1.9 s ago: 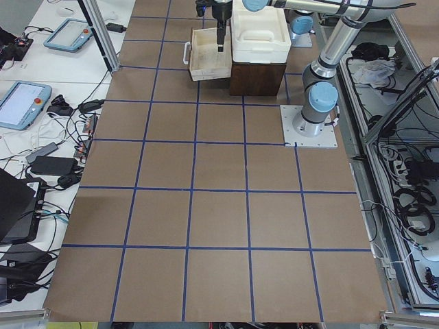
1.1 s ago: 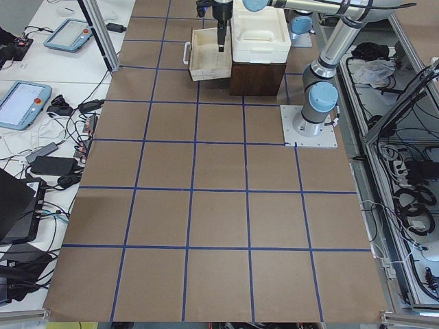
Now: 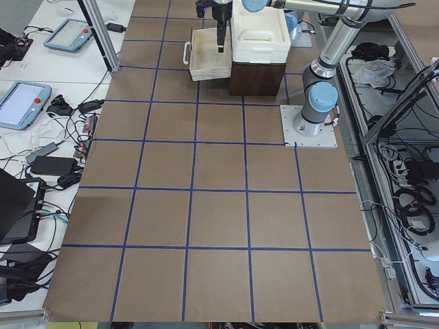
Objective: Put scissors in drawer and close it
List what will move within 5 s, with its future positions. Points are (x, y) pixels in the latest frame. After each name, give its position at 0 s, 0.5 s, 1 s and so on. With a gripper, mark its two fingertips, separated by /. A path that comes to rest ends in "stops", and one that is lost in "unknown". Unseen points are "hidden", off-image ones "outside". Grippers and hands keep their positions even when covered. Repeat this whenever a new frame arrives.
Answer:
left gripper: (221, 53)/(221, 51) (215, 50)/(215, 48) (209, 47)/(209, 45) (206, 46)/(206, 43) stops

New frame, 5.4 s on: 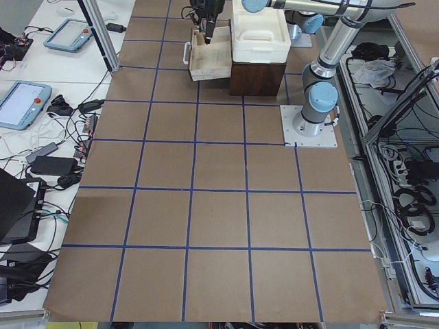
orange-handled scissors: (204, 29) (207, 36) (209, 42) (210, 47) (211, 49) stops
left gripper: (207, 44)/(207, 42) (208, 43)/(208, 41) (208, 44)/(208, 41) (208, 44)/(208, 42) (207, 44)/(207, 42) (206, 44)/(206, 42) (202, 44)/(202, 42) (195, 46)/(195, 44) (187, 47)/(188, 45) (180, 49)/(180, 47) (173, 51)/(174, 48)
right gripper: (202, 29)/(206, 29) (205, 36)/(209, 36) (207, 42)/(210, 42) (208, 47)/(212, 47) (208, 48)/(214, 48) (208, 50)/(216, 50) (208, 51)/(217, 51) outside outside outside outside

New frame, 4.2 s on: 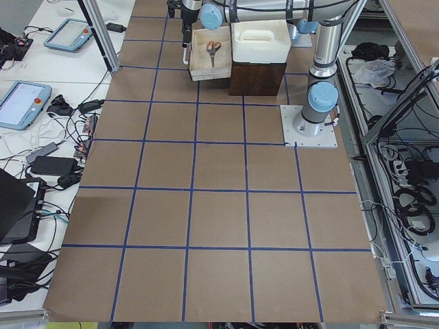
orange-handled scissors: (213, 52) (213, 52) (213, 52) (213, 52) (213, 52) (213, 52) (214, 52) (214, 52) (216, 52) (219, 50) (222, 48)
wooden drawer with white handle: (209, 54) (209, 54) (209, 54) (209, 54) (209, 54) (209, 54) (210, 54) (211, 54) (213, 54) (217, 52) (221, 51)
left gripper: (185, 47)/(185, 45) (178, 49)/(178, 47) (171, 51)/(171, 49) (170, 57)/(170, 55) (175, 65)/(175, 63) (179, 72)/(179, 70) (183, 73)/(183, 71) (186, 73)/(186, 71) (190, 72)/(190, 70) (194, 68)/(194, 66) (197, 65)/(197, 63)

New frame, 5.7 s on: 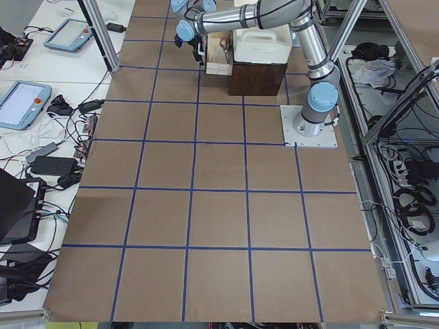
wooden drawer with white handle: (225, 50) (227, 51) (229, 49) (230, 50) (229, 51) (234, 52) (241, 52) (247, 52) stops
left gripper: (202, 65)/(202, 63) (202, 65)/(202, 63) (201, 63)/(201, 61) (199, 61)/(199, 59) (196, 61)/(196, 59) (201, 60)/(201, 58) (212, 60)/(212, 58) (219, 60)/(219, 58) (215, 52)/(215, 50) (207, 43)/(207, 40) (203, 34)/(203, 32)

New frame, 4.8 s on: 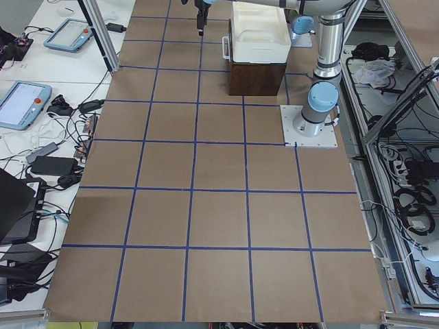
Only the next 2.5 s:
left gripper: (201, 36)/(201, 34) (207, 30)/(207, 28) (208, 33)/(208, 31) (209, 38)/(209, 35) (210, 42)/(210, 40) (211, 48)/(211, 46)

